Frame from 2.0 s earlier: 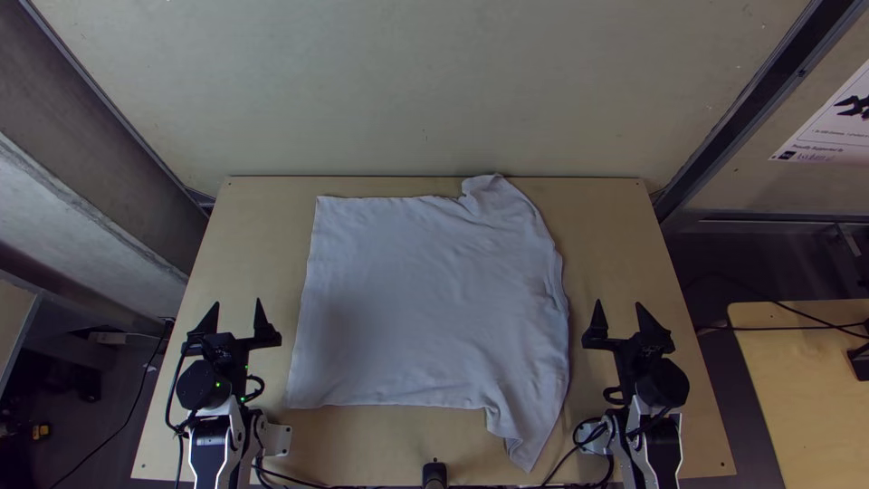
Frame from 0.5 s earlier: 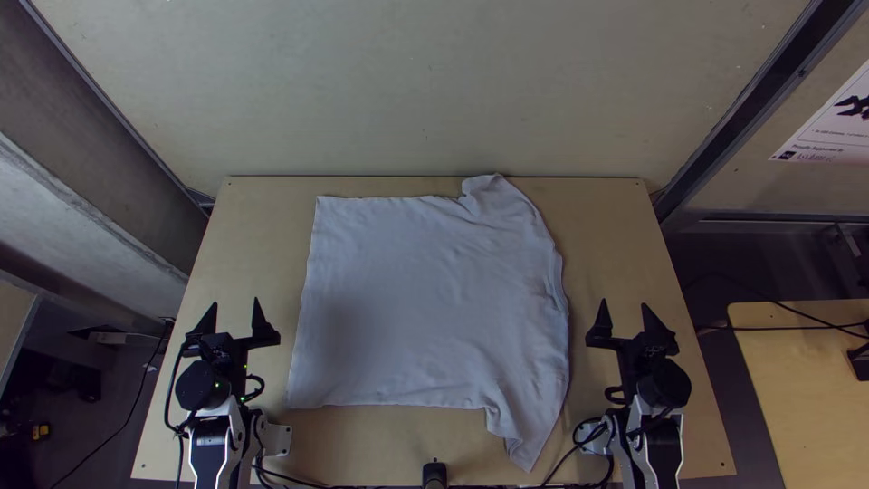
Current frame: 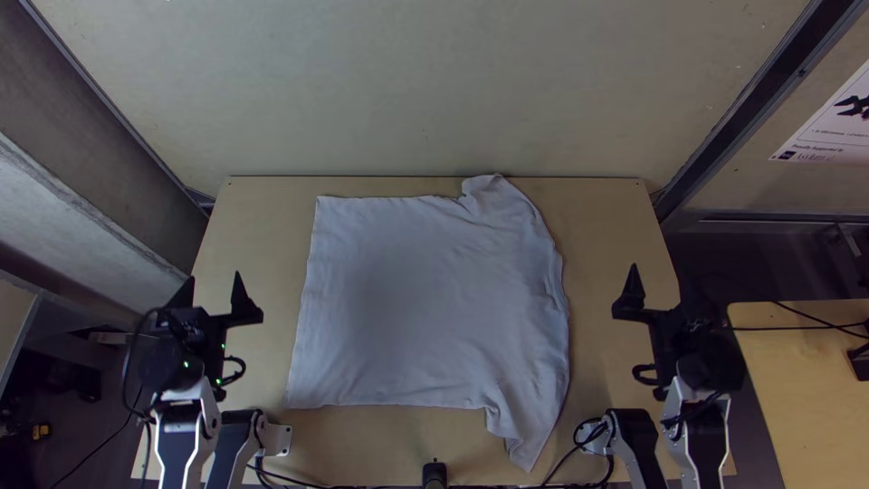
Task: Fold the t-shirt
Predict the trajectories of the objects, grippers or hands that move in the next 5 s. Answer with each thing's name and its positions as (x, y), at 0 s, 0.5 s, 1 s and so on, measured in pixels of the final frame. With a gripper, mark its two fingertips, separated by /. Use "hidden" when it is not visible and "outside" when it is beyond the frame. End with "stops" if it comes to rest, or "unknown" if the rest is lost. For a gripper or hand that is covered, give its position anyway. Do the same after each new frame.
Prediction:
robot's left gripper: (196, 275)/(246, 271) (201, 210)/(252, 211) (247, 191)/(291, 193) (275, 195)/(313, 198) (288, 188)/(323, 189) (292, 196)/(324, 197) (297, 196)/(328, 198) (300, 200)/(332, 203) (297, 200)/(330, 202) (298, 203)/(330, 205) (294, 190)/(328, 191)
robot's right gripper: (629, 262)/(678, 267) (628, 206)/(680, 209) (594, 182)/(640, 182) (569, 166)/(611, 172) (550, 165)/(588, 171) (541, 168)/(576, 175) (538, 172)/(572, 179) (527, 179)/(559, 185) (513, 198)/(543, 199) (503, 197)/(533, 197) (516, 186)/(548, 187)

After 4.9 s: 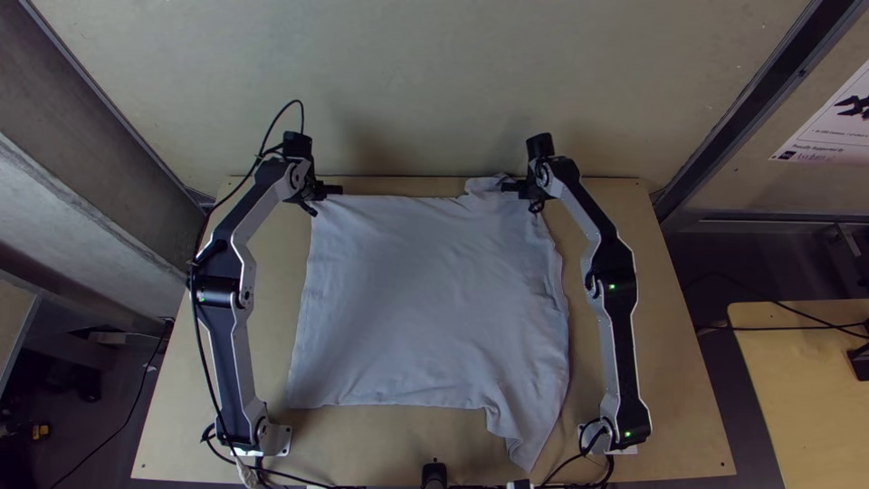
light grey t-shirt: (437, 304) (439, 297) (434, 291) (435, 307) (436, 318) stops
robot's left gripper: (294, 192)/(328, 193) (288, 187)/(322, 185) (277, 178)/(313, 175) (272, 212)/(309, 209) (272, 239)/(308, 237) (282, 261)/(318, 261) (275, 269)/(310, 266) (264, 275)/(301, 274) (264, 350)/(301, 360) (266, 374)/(301, 392) (270, 379)/(303, 398)
robot's right gripper: (512, 191)/(544, 192) (521, 169)/(554, 171) (530, 177)/(564, 180) (536, 204)/(573, 206) (537, 242)/(574, 242) (539, 262)/(574, 263) (550, 266)/(585, 269) (569, 270)/(609, 277) (555, 295)/(598, 304) (549, 322)/(592, 329) (548, 346)/(589, 351)

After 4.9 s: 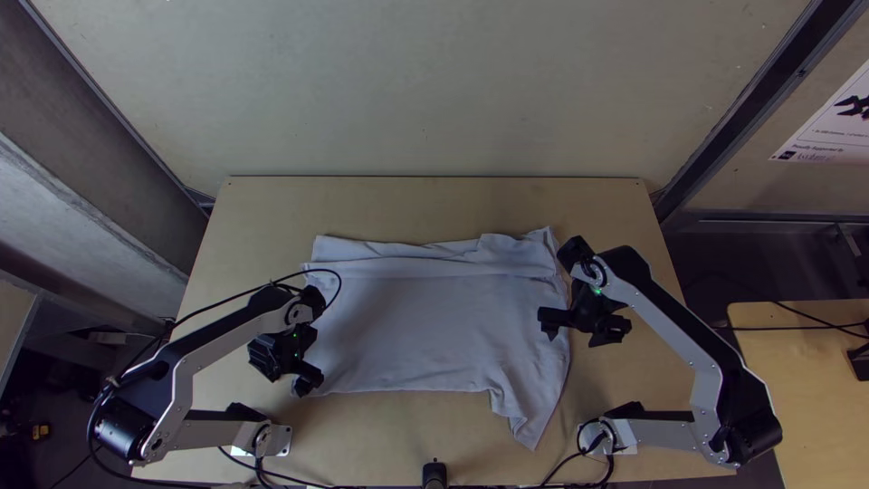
light grey t-shirt: (436, 322) (436, 322) (436, 322) (439, 321) (440, 308) (441, 292) (441, 277) (439, 272) stops
robot's left gripper: (268, 379)/(301, 397) (280, 379)/(311, 401) (282, 376)/(313, 396) (286, 364)/(318, 382) (273, 345)/(309, 357) (275, 310)/(311, 321) (282, 267)/(317, 277) (287, 251)/(320, 260) (284, 253)/(316, 258) (265, 264)/(291, 254) (275, 275)/(295, 263)
robot's right gripper: (548, 340)/(589, 345) (547, 378)/(588, 380) (535, 397)/(575, 398) (533, 391)/(571, 384) (555, 359)/(595, 359) (552, 315)/(592, 317) (547, 276)/(585, 280) (535, 250)/(569, 253) (544, 246)/(578, 248) (572, 208)/(613, 209) (608, 178)/(657, 184)

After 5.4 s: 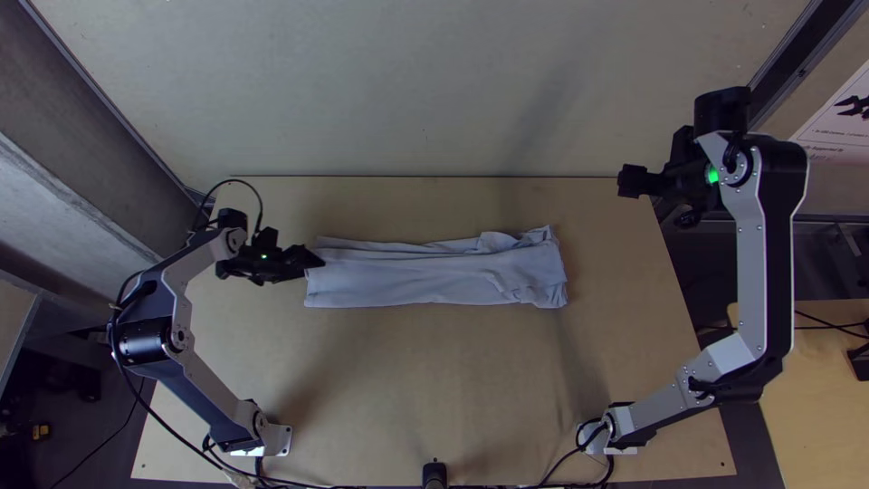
light grey t-shirt: (439, 270) (443, 270) (430, 270) (387, 269) (341, 266) (338, 267) (362, 269) (375, 270) stops
robot's left gripper: (304, 277)/(324, 266) (343, 273)/(367, 265) (343, 271)/(371, 266) (262, 269)/(294, 263) (204, 245)/(244, 247) (251, 228)/(291, 242) (315, 234)/(351, 250) (361, 244)/(394, 260) (436, 260)/(469, 264) (420, 249)/(455, 253) (342, 166)/(387, 176)
robot's right gripper: (620, 187)/(669, 193) (619, 205)/(668, 211) (605, 228)/(653, 233) (589, 234)/(635, 239) (586, 236)/(631, 243) (595, 244)/(640, 252) (605, 254)/(650, 265) (604, 268)/(649, 277) (593, 281)/(636, 289) (594, 263)/(638, 269) (612, 197)/(660, 203)

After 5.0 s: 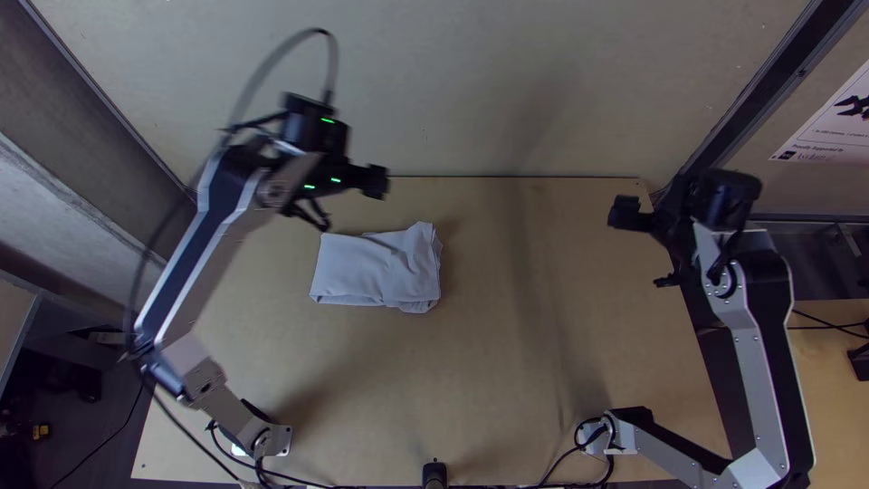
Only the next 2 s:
robot's left gripper: (342, 166)/(387, 176) (189, 175)/(246, 180) (158, 240)/(219, 241) (184, 291)/(238, 286) (217, 299)/(263, 294)
robot's right gripper: (612, 197)/(660, 203) (662, 143)/(721, 151) (684, 238)/(742, 244) (647, 292)/(697, 298) (601, 292)/(642, 296)

